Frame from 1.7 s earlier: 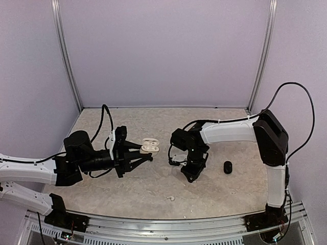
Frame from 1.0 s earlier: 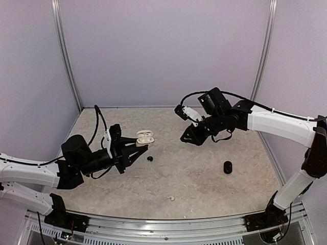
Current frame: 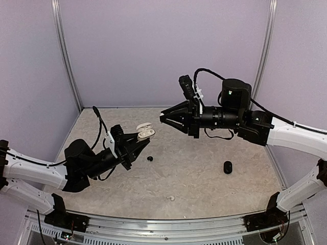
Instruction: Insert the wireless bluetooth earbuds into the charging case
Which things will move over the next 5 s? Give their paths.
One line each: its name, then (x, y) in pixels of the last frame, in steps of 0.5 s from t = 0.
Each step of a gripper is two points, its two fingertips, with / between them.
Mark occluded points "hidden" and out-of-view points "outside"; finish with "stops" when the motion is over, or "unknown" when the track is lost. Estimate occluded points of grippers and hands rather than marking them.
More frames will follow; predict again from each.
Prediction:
white charging case: (146, 132) (144, 126) (142, 122) (142, 121) stops
white earbud: (162, 115) (155, 116) (149, 115) hidden hidden hidden hidden hidden hidden hidden (138, 122)
robot's left gripper: (145, 134)/(148, 140) (143, 129)/(148, 134) (143, 124)/(147, 129) (142, 123)/(147, 127) stops
robot's right gripper: (161, 118)/(162, 115) (153, 119)/(154, 117) (149, 116)/(150, 115) (143, 118)/(144, 116) (140, 119)/(141, 117) (139, 119)/(140, 117) (138, 119)/(139, 117) (138, 118)/(140, 116) (137, 119)/(139, 116) (137, 120)/(140, 116) (138, 117)/(143, 113)

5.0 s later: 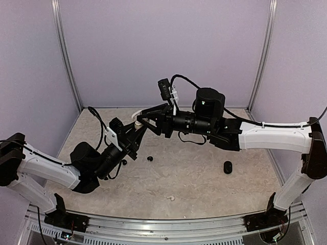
white charging case: (140, 119) (140, 119) (140, 122) (146, 134) (150, 142) (148, 143) (142, 142) (137, 142) stops
white earbud: (138, 122) (137, 121) (137, 124) (142, 135) (147, 143) (144, 144) (139, 144) (134, 143) stops
robot's left gripper: (140, 122)/(146, 126) (141, 122)/(146, 126) (138, 122)/(143, 127) (147, 139)/(150, 144) (150, 145)/(152, 151) (148, 146)/(150, 151) (136, 145)/(139, 150) stops
robot's right gripper: (139, 117)/(143, 113) (148, 115)/(156, 106) (167, 114)/(180, 97) (163, 133)/(167, 113) (159, 135)/(161, 119) (159, 134)/(161, 118) (174, 158)/(177, 146) (178, 194)/(182, 188) (173, 201)/(178, 194) (173, 194)/(177, 188) (171, 193)/(175, 187)

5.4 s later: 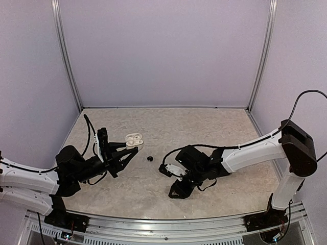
white charging case: (134, 142) (134, 143) (134, 143) (134, 143) (133, 143) (129, 139) (127, 140) stops
white earbud: (131, 143) (131, 144) (131, 144) (131, 144) (130, 144) (126, 140) (124, 142) stops
robot's left gripper: (134, 144)/(136, 149) (134, 145)/(136, 150) (133, 145)/(136, 150) (134, 146)/(136, 150) (134, 145)/(136, 150) (129, 141)/(131, 146) (127, 143)/(129, 147) stops
robot's right gripper: (170, 196)/(174, 191) (165, 197)/(169, 192) (163, 197)/(168, 189) (168, 199)/(175, 188) (173, 196)/(178, 187) (163, 194)/(167, 186) (166, 196)/(169, 190) (170, 197)/(171, 194) (186, 205)/(188, 199) stops

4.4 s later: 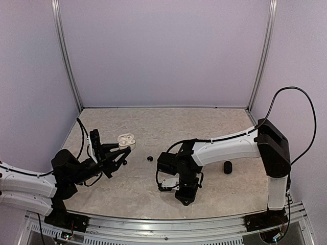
white charging case: (126, 142) (126, 142) (127, 142) (127, 142) (127, 142) (127, 142) (127, 142) (129, 142) (133, 136) (136, 134) (138, 132)
white earbud: (123, 143) (123, 143) (124, 143) (124, 143) (124, 143) (124, 143) (124, 143) (126, 143) (130, 137) (133, 135) (135, 134)
white earbud: hidden hidden hidden hidden hidden hidden hidden hidden (167, 121) (158, 118) (152, 121)
robot's left gripper: (127, 145)/(129, 149) (127, 144)/(129, 149) (127, 144)/(129, 149) (127, 145)/(129, 149) (127, 145)/(129, 149) (127, 145)/(129, 149) (127, 145)/(129, 149) (129, 145)/(131, 149) (133, 138)/(136, 143) (137, 137)/(139, 141) (139, 136)/(141, 141)
robot's right gripper: (186, 205)/(187, 199) (184, 205)/(186, 200) (183, 204)/(185, 199) (182, 204)/(184, 199) (183, 205)/(184, 199) (183, 204)/(185, 199) (182, 202)/(183, 199) (174, 170)/(175, 168) (164, 122)/(166, 120) (160, 113)/(161, 110) (151, 121)/(152, 118)

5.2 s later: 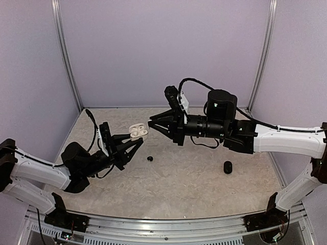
white earbud: (150, 123) (147, 125) (146, 127) (146, 128) (147, 129) (148, 132) (148, 133) stops
robot's left gripper: (139, 135)/(141, 140) (139, 135)/(142, 140) (139, 135)/(142, 140) (139, 134)/(141, 139) (139, 135)/(142, 140) (140, 138)/(141, 143) (140, 139)/(142, 144) (141, 140)/(143, 145) (142, 139)/(144, 144) stops
robot's right gripper: (149, 123)/(150, 120) (147, 126)/(148, 123) (145, 128)/(146, 125) (144, 130)/(147, 125) (152, 132)/(155, 119) (160, 132)/(163, 123) (157, 133)/(160, 123) (155, 134)/(157, 124) (154, 136)/(156, 125) (153, 135)/(155, 125) (151, 137)/(152, 126)

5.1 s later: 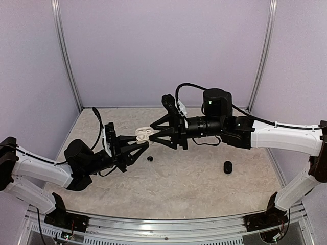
white charging case: (145, 136) (148, 139) (147, 138) (147, 139) (147, 140) (147, 141) (146, 139) (150, 137) (154, 136) (155, 136) (156, 136)
robot's left gripper: (146, 139)/(147, 144) (149, 142)/(150, 148) (147, 141)/(149, 146) (147, 141)/(149, 147) (148, 142)/(149, 147) (147, 141)/(148, 146) (146, 140)/(147, 144) (149, 139)/(150, 142) (153, 139)/(155, 141) (155, 139)/(156, 141) (152, 135)/(158, 140)
robot's right gripper: (150, 137)/(152, 126) (148, 139)/(150, 128) (150, 143)/(150, 129) (156, 135)/(156, 121) (152, 141)/(151, 129) (153, 145)/(151, 134) (163, 138)/(165, 120) (163, 145)/(168, 116) (155, 151)/(158, 129) (154, 144)/(156, 130) (157, 142)/(160, 130)

